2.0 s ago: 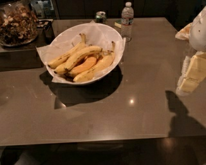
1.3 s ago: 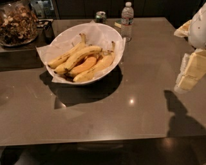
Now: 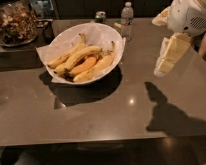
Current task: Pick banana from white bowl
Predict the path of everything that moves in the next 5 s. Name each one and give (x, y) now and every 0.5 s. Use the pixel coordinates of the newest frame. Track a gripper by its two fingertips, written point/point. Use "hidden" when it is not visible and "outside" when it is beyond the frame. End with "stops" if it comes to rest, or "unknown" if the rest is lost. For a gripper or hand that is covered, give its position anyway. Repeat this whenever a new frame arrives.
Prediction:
robot gripper: (158, 75)/(153, 22) (144, 64)/(141, 19) (136, 58)/(133, 17) (130, 55)/(128, 17) (123, 56)/(121, 20) (113, 56)/(112, 24) (110, 56)/(108, 25) (109, 56)/(107, 24) (105, 55)/(103, 22) (102, 54)/(100, 22) (101, 54)/(99, 24)

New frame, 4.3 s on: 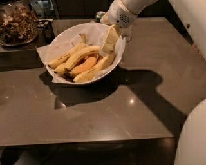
robot gripper: (102, 54)/(100, 21) (101, 54)/(100, 24) (100, 54)/(99, 26) (100, 54)/(98, 29) (99, 55)/(99, 30) (100, 57)/(99, 29) (101, 58)/(99, 27) (94, 55)/(93, 35) (90, 56)/(89, 38) (88, 59)/(87, 42) (87, 59)/(87, 44)

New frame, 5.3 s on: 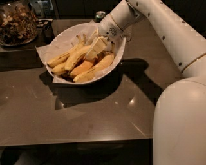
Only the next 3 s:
yellow spotted banana: (82, 54) (84, 53) (87, 49) (90, 43) (93, 38) (95, 35) (98, 34)
orange-tinted banana: (85, 66) (85, 66) (88, 64) (91, 61) (94, 59) stops
robot gripper: (88, 58)/(87, 44) (91, 56)/(91, 43) (94, 52)/(94, 39) (97, 47)/(97, 34) (100, 41)/(99, 29) (103, 38)/(101, 26) (106, 37)/(105, 25)

